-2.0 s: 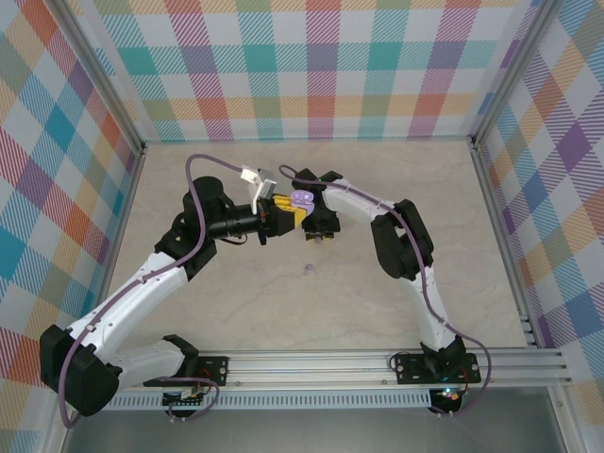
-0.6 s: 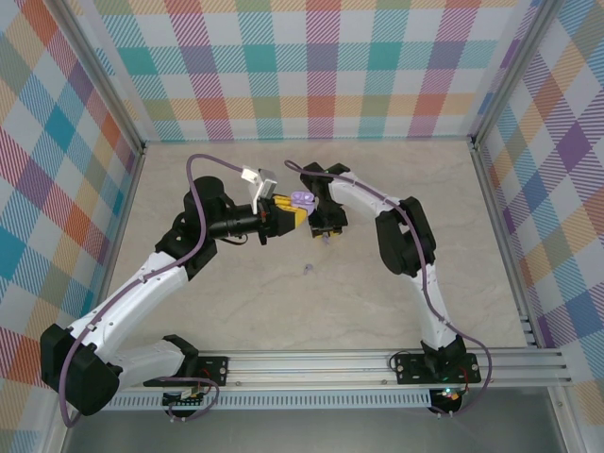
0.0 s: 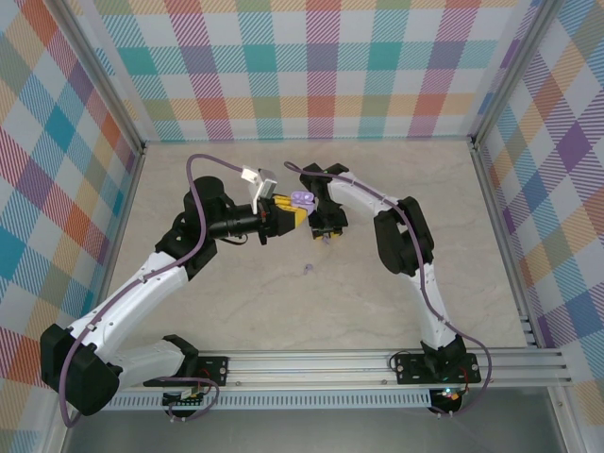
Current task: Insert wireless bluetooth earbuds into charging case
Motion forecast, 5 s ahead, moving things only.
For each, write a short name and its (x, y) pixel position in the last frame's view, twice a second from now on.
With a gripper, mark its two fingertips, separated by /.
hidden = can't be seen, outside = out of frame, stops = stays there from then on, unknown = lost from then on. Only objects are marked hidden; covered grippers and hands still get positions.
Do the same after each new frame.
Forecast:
purple earbud charging case: (303, 202) (303, 202) (303, 202) (304, 204) (306, 207) (307, 204) (314, 200) (318, 196) (318, 193) (318, 191) (317, 189)
small purple earbud: (326, 241) (326, 241) (327, 240) (338, 236) (348, 232) hidden hidden hidden hidden hidden hidden
robot's left gripper: (301, 205)/(304, 210) (301, 205)/(304, 210) (301, 205)/(304, 210) (304, 210)/(307, 213) (305, 211)/(309, 212) (307, 207)/(312, 209) (314, 204)/(318, 208) (320, 196)/(324, 201) (321, 196)/(325, 201) stops
robot's right gripper: (324, 236)/(333, 234) (324, 237)/(333, 235) (328, 236)/(334, 235) (342, 234)/(347, 235) (348, 225)/(353, 227) (343, 200)/(348, 202) (337, 178)/(342, 178) (324, 177)/(329, 177) stops

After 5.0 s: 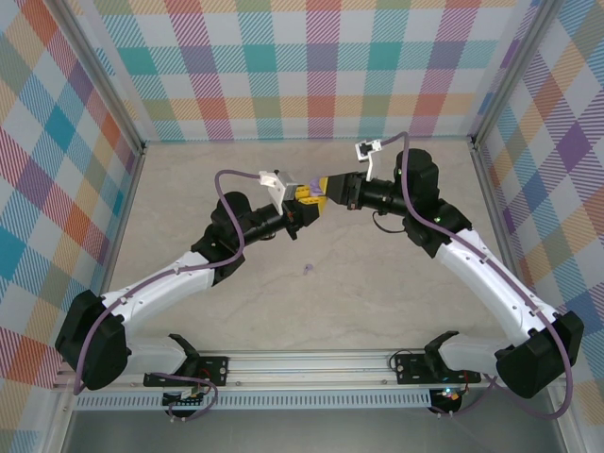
purple earbud charging case: (317, 189) (313, 190) (308, 192) (305, 194) stops
robot's left gripper: (320, 191)/(324, 196) (322, 190)/(326, 195) (314, 196)/(319, 199) (304, 198)/(310, 202) stops
robot's right gripper: (323, 178)/(328, 177) (324, 174)/(329, 173) (345, 178)/(351, 179) (358, 229)/(365, 231) (357, 242)/(363, 244) (355, 243)/(368, 245) (353, 241)/(367, 241) (354, 245)/(365, 245) stops

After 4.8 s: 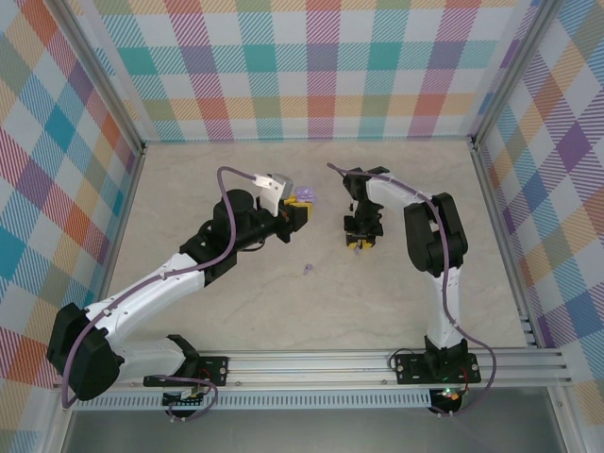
purple earbud charging case: (305, 196) (305, 196) (308, 207) (315, 213) (321, 211) (319, 206) (309, 206) (306, 206) stops
small purple earbud: (358, 250) (358, 250) (359, 240) hidden hidden (351, 258) (375, 250) stops
robot's left gripper: (304, 201)/(309, 204) (303, 200)/(308, 204) (306, 211)/(311, 213) (314, 218)/(319, 220) (322, 215)/(326, 218) (319, 207)/(323, 210) (304, 208)/(309, 211) stops
robot's right gripper: (357, 247)/(364, 247) (359, 246)/(365, 246) (361, 233)/(366, 235) (357, 204)/(362, 207) (353, 186)/(357, 188) (352, 186)/(359, 187) (382, 228)/(394, 232) (375, 242)/(383, 245) (373, 243)/(382, 245) (352, 243)/(361, 243) (360, 239)/(363, 239)

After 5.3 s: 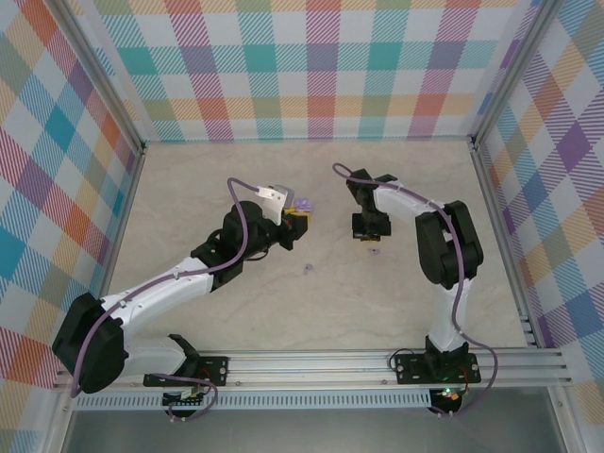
robot's right gripper: (372, 238)/(373, 238) (373, 244)/(374, 244) (377, 255)/(379, 254) (377, 247)/(383, 246) (376, 256)/(391, 262) (374, 254)/(387, 260) (372, 247)/(381, 250) stops

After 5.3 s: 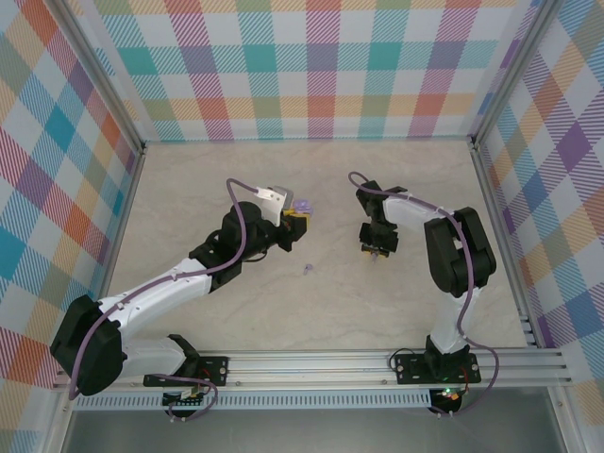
purple earbud charging case: (302, 208) (302, 207) (301, 207) (301, 207) (301, 208) (307, 220) (320, 233) (327, 222) (331, 216) stops
robot's left gripper: (302, 212)/(307, 215) (301, 213)/(307, 216) (301, 211)/(306, 214) (301, 211)/(306, 214) (300, 213)/(306, 216) (306, 222)/(311, 225) (321, 235)/(325, 237) (332, 225)/(335, 227) (333, 217)/(337, 221) stops
robot's right gripper: (375, 251)/(382, 253) (376, 251)/(379, 252) (376, 255)/(383, 255) (375, 258)/(384, 259) (377, 258)/(381, 259) (372, 244)/(375, 244) (353, 217)/(356, 217) (342, 201)/(346, 200) (339, 202)/(343, 202) (336, 204)/(340, 203) (334, 204)/(338, 203)

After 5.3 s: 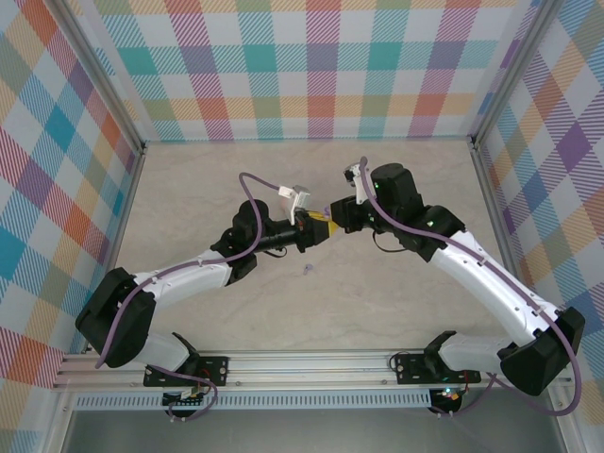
robot's right gripper: (335, 205)/(339, 203) (334, 206)/(338, 205) (332, 207)/(336, 205) (328, 208)/(335, 205) (324, 208)/(336, 204) (330, 205)/(345, 200) (326, 203)/(340, 199) (322, 211)/(334, 207) (325, 213)/(335, 210) stops

